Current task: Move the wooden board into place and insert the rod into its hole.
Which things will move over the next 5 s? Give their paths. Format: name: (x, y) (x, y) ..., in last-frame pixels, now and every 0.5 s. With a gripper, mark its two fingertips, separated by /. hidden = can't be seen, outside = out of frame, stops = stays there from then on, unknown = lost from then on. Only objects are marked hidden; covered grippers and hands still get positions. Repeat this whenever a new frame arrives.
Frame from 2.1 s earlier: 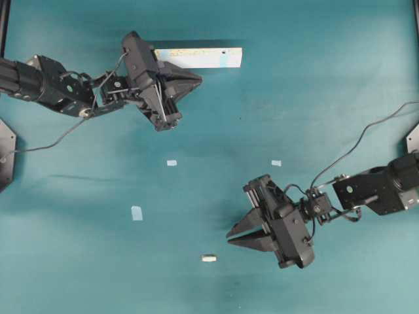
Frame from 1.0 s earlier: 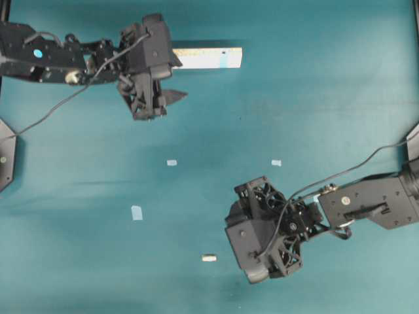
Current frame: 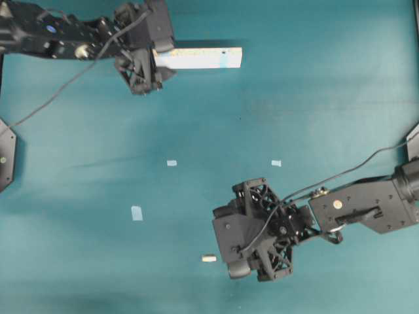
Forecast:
white wooden board with holes: (183, 58) (183, 58) (184, 54) (195, 61) (205, 76) (213, 103) (221, 130) (226, 144) (228, 149) (226, 152) (226, 153)
robot's left gripper: (165, 35)/(175, 75) (175, 40)/(184, 78) (181, 52)/(184, 63) (184, 54)/(187, 65) (205, 80)/(208, 91) (212, 109)/(215, 121) (215, 128)/(217, 140) (217, 144)/(218, 155) (221, 147)/(223, 159) (218, 149)/(220, 161) (217, 141)/(221, 171)

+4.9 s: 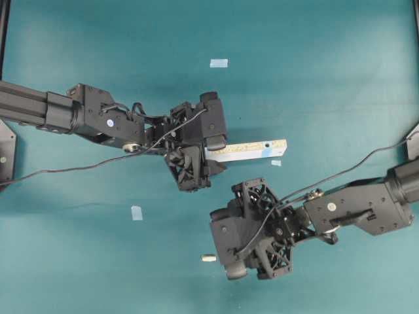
robot's left gripper: (219, 140)/(223, 171) (209, 139)/(211, 170) (193, 133)/(195, 166) (171, 134)/(172, 166) (159, 134)/(160, 166) (155, 135)/(157, 167) (154, 135)/(156, 167) (154, 135)/(155, 167) (154, 135)/(155, 167) (158, 134)/(159, 166) (172, 132)/(174, 165)
robot's right gripper: (229, 257)/(222, 222) (218, 259)/(214, 223) (198, 267)/(198, 231) (195, 277)/(194, 243) (193, 275)/(193, 246) (193, 269)/(193, 251) (193, 263)/(193, 258) (191, 261)/(191, 256) (186, 246)/(186, 240) (205, 209)/(204, 203) (225, 178)/(224, 172)

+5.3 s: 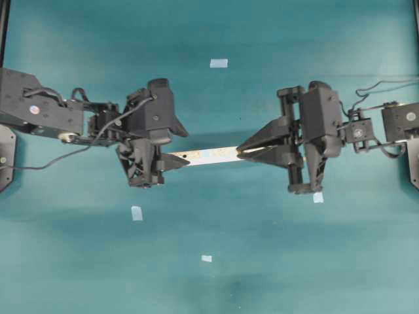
short wooden rod: (240, 152) (250, 139) (268, 131) (270, 135) (263, 140) (260, 142) (260, 143) (260, 143) (262, 144) (265, 145) (267, 146)
robot's left gripper: (185, 132)/(186, 165) (197, 135)/(199, 167) (196, 139)/(198, 170) (195, 140)/(197, 170) (193, 143)/(195, 170) (194, 151)/(195, 163) stops
robot's right gripper: (239, 156)/(238, 151) (251, 142)/(251, 137) (275, 130)/(274, 125) (276, 138)/(276, 133) (264, 143)/(263, 138) (264, 144)/(263, 139) (265, 146)/(264, 141) (262, 145)/(262, 141) (265, 147)/(264, 142) (269, 149)/(268, 145) (273, 151)/(272, 147)

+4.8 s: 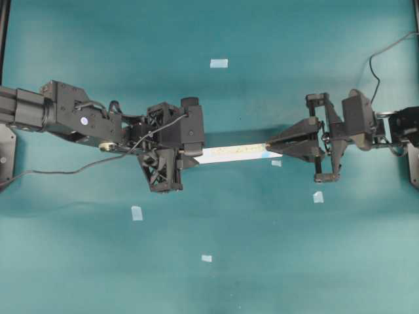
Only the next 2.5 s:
robot's left gripper: (192, 152)/(193, 163) (192, 151)/(193, 163) (192, 151)/(193, 163) (192, 151)/(193, 163) (192, 151)/(193, 163) (189, 140)/(192, 175)
robot's right gripper: (272, 150)/(272, 146) (274, 152)/(273, 148) (272, 151)/(272, 146) (274, 161)/(272, 129) (282, 151)/(281, 116) (299, 148)/(299, 111)

